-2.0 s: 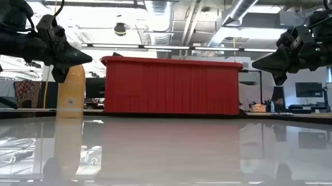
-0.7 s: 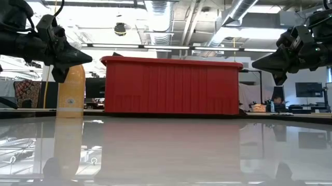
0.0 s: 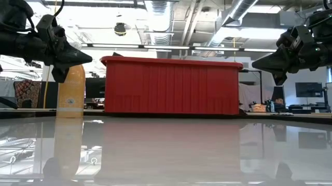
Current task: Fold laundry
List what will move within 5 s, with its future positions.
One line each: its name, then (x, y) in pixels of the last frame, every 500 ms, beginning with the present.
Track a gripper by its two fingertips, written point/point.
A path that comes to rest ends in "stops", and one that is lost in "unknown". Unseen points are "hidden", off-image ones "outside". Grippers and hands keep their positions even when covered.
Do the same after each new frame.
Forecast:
dark blue jeans: (156, 80) (156, 80) (156, 80) (156, 80) (156, 80) (156, 80) (156, 80) (156, 80) (155, 80) (152, 70) (160, 37)
left gripper: (92, 59)/(91, 58) (91, 56)/(89, 54) (92, 45)/(90, 43) (109, 26)/(108, 24) (132, 30)/(132, 27) (122, 29)/(123, 27) (117, 34)/(120, 30) stops
right gripper: (252, 64)/(253, 66) (252, 64)/(253, 66) (252, 62)/(253, 64) (249, 46)/(250, 48) (226, 16)/(228, 18) (170, 26)/(173, 28) (140, 49)/(145, 53) (136, 56)/(141, 59) (133, 61)/(137, 63) (140, 53)/(143, 55) outside

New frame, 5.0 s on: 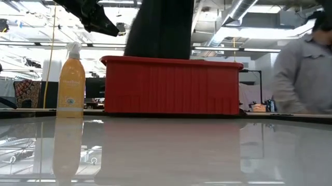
dark blue jeans: (160, 39) (184, 29) (236, 58) (236, 66) (235, 71) (234, 72) (233, 72) (233, 72) (230, 71) (226, 70) (224, 69)
left gripper: (116, 36)/(119, 32) (129, 40)/(132, 33) (143, 36)/(145, 23) (172, 15)/(169, 8) outside (175, 4)/(171, 1) outside outside outside (174, 5)/(171, 3) outside
right gripper: outside outside outside (200, 11)/(202, 14) (200, 13)/(202, 16) (200, 16)/(202, 19) (200, 17)/(202, 20) (200, 17)/(202, 20) (197, 17)/(200, 20) (195, 17)/(198, 20) (195, 15)/(197, 18)

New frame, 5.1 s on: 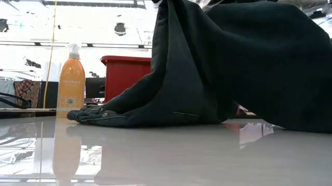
dark blue jeans: (223, 68) (223, 68) (219, 73) (208, 84) (208, 84) (208, 84) (208, 84) (206, 79) (203, 73) (199, 67) (197, 64)
left gripper: outside (179, 1)/(175, 0) outside outside outside outside outside outside outside (141, 8)/(131, 5) (142, 9)/(134, 6)
right gripper: (195, 14)/(197, 17) (195, 14)/(197, 17) (193, 12)/(197, 16) (198, 0)/(201, 12) (184, 2)/(191, 22) (167, 12)/(186, 30) (153, 24)/(177, 34) outside outside outside outside

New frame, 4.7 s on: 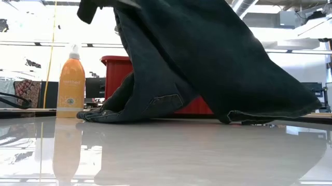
dark blue jeans: (198, 65) (196, 63) (194, 62) (186, 60) (172, 54) (186, 50) (195, 50) (199, 51) (200, 51) (200, 51) (196, 52)
left gripper: (141, 8)/(131, 5) (144, 9)/(136, 7) (146, 9)/(141, 7) (146, 2)/(142, 1) outside outside outside outside outside outside outside

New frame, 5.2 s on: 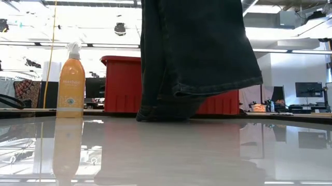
dark blue jeans: (194, 52) (187, 53) (180, 53) (170, 54) (163, 56) (157, 57) (150, 58) (145, 60) (139, 62) stops

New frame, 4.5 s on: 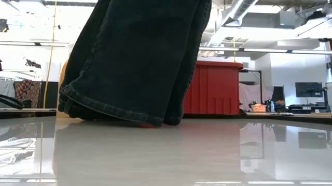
dark blue jeans: (137, 62) (137, 62) (137, 63) (137, 63) (137, 63) (138, 63) (147, 64) (154, 66) stops

